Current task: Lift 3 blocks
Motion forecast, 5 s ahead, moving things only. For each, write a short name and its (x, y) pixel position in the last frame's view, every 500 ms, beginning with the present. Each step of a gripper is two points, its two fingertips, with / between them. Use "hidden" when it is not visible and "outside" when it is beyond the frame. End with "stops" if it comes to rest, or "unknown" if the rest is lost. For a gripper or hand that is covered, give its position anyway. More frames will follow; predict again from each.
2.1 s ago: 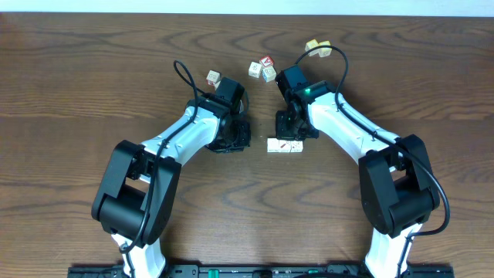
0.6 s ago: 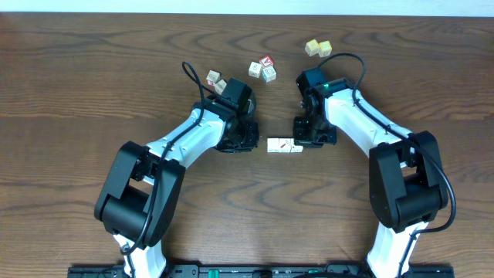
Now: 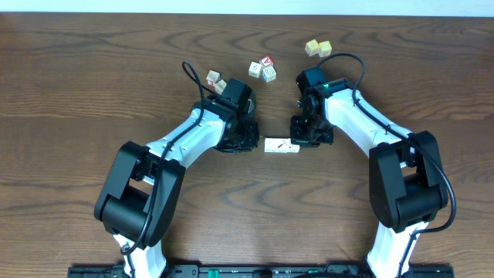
robot's right gripper: (301, 145)/(301, 145) (307, 145)/(307, 145) (306, 148)/(306, 148) (302, 144)/(302, 144) (299, 148)/(299, 148) (296, 145)/(296, 145) (296, 145)/(296, 145) (294, 145)/(294, 145) (295, 146)/(295, 146) (292, 146)/(292, 146) (291, 143)/(291, 143)

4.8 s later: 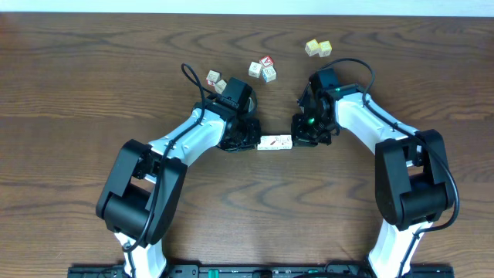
white picture block: (263, 143) (264, 139) (264, 135) stops
white block with hammer picture: (275, 142) (276, 139) (276, 134) stops
white picture block: (286, 142) (287, 139) (288, 132) stops
robot's left gripper: (256, 144)/(257, 144) (257, 140)/(258, 139) (256, 137)/(257, 137) (256, 136)/(257, 136) (256, 136)/(257, 136) (256, 135)/(257, 134) stops
robot's right gripper: (291, 143)/(291, 143) (292, 140)/(292, 140) (293, 133)/(293, 133) stops

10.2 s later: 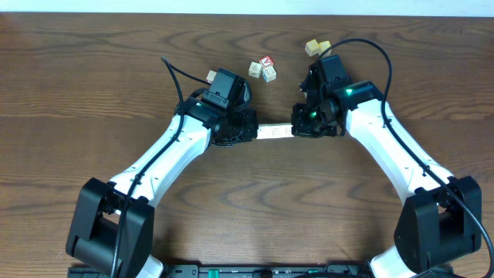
white picture block: (263, 132) (263, 132) (263, 130) (263, 130) (263, 134) (264, 134) (265, 136) (264, 143) (264, 147) (265, 150) (264, 152)
white block with hammer picture: (276, 131) (276, 131) (276, 129) (275, 129) (275, 134) (276, 137) (276, 137) (276, 145) (276, 149) stops
white picture block: (288, 130) (288, 130) (287, 128) (287, 128) (287, 134) (287, 138) (288, 139) (287, 147) (287, 150) stops
robot's left gripper: (255, 132)/(256, 132) (255, 132)/(256, 132) (256, 130)/(257, 130) (256, 130)/(257, 130) (257, 133)/(258, 133) (257, 134)/(258, 133) (258, 136)/(259, 135) (258, 144)/(259, 144) (259, 146)/(260, 146) (257, 148)/(258, 148) (257, 152)/(258, 152)
robot's right gripper: (293, 130)/(293, 130) (293, 129)/(293, 129) (294, 128)/(294, 128) (293, 127)/(293, 127) (293, 136)/(293, 136) (292, 138)/(292, 138) (293, 138)/(293, 138) (293, 143)/(293, 143) (293, 148)/(293, 148) stops

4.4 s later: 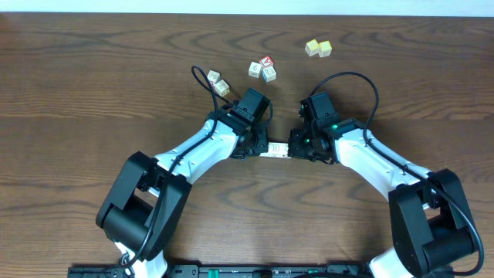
robot's left gripper: (257, 148)/(258, 148) (257, 152)/(258, 152) (256, 155)/(257, 155) (242, 153)/(243, 153) (186, 137)/(212, 130) (169, 143)/(198, 133) stops
robot's right gripper: (292, 149)/(292, 149) (292, 147)/(292, 147) (293, 152)/(293, 152) (306, 160)/(306, 160) (321, 147)/(347, 151) (327, 181)/(371, 187) (325, 182)/(368, 188) (323, 166)/(366, 171) (347, 146)/(387, 149) (351, 156)/(390, 154) (350, 157)/(389, 154)

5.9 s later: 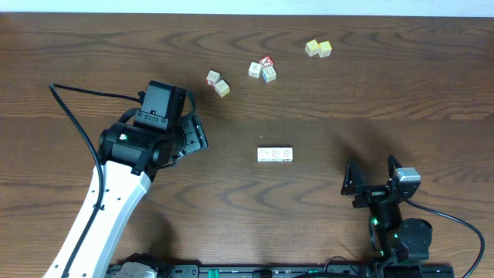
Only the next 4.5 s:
robot's left gripper: (169, 143)/(198, 133) (169, 143)/(198, 133) (169, 143)/(198, 133) (169, 143)/(198, 133) (169, 143)/(198, 133) (169, 142)/(198, 133) (157, 144)/(189, 139) (147, 162)/(177, 164) (140, 162)/(171, 164) (141, 158)/(171, 160)

